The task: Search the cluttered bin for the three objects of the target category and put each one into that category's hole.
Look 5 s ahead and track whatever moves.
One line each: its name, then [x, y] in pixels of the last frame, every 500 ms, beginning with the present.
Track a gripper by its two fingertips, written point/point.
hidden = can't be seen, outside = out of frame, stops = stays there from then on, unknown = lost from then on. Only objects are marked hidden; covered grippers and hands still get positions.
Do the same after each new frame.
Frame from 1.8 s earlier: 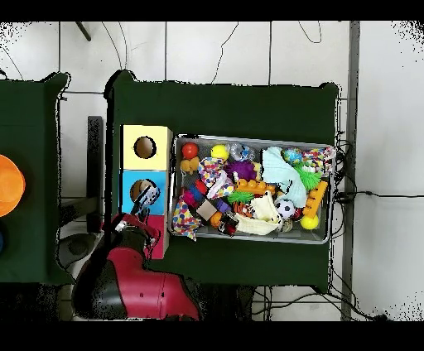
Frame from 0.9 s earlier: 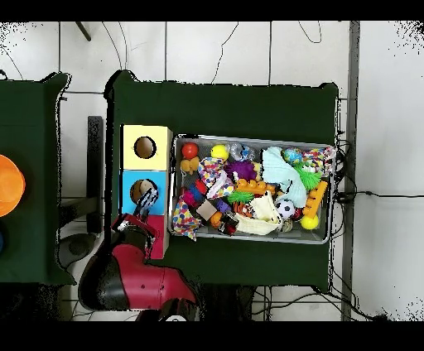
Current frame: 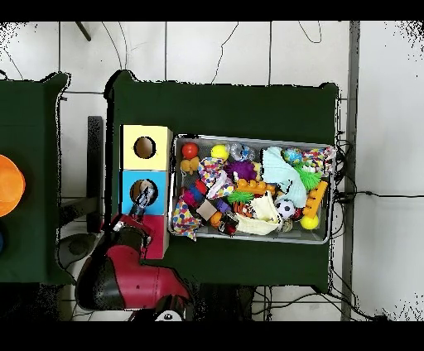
crushed clear plastic bottle: [143, 200] [142, 201] [142, 194] [145, 191] stops
gripper: [140, 208]/[142, 209] [139, 209]/[140, 210] [130, 206]/[143, 212] [130, 206]/[143, 212] [134, 207]/[146, 214] [142, 211]/[154, 217] [157, 211]/[169, 218] [183, 208]/[195, 215] [216, 208]/[227, 215] [222, 214]/[234, 220] [209, 215]/[221, 220]

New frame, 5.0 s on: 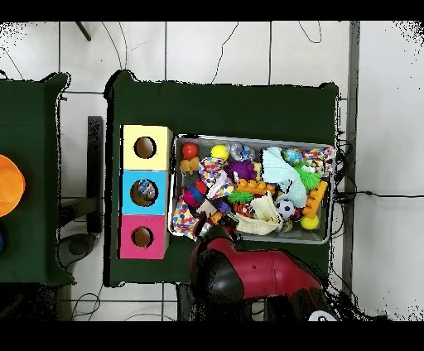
gripper: [209, 215]/[221, 220] [208, 206]/[221, 210] [215, 188]/[228, 192] [220, 176]/[233, 180] [226, 164]/[238, 167] [226, 157]/[238, 159] [225, 154]/[238, 155] [226, 156]/[239, 156] [229, 158]/[242, 157] [234, 161]/[247, 160] [236, 163]/[249, 162]

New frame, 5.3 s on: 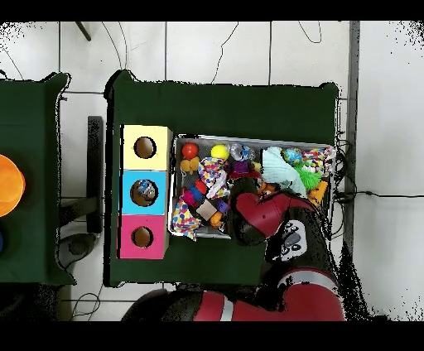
gripper: [235, 162]/[248, 161] [233, 162]/[245, 161] [235, 158]/[248, 157] [238, 154]/[250, 153] [239, 153]/[251, 152] [240, 161]/[253, 159] [240, 167]/[252, 165] [240, 166]/[252, 164] [239, 159]/[251, 157] [234, 158]/[247, 156] [233, 160]/[245, 157]

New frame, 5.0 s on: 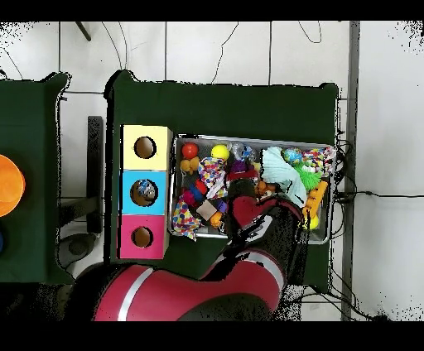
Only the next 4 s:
gripper: [233, 160]/[245, 157] [231, 160]/[243, 157] [237, 155]/[249, 152] [243, 155]/[255, 153] [246, 167]/[258, 164] [244, 167]/[256, 164] [234, 158]/[246, 155] [233, 154]/[245, 151] [237, 157]/[249, 154]

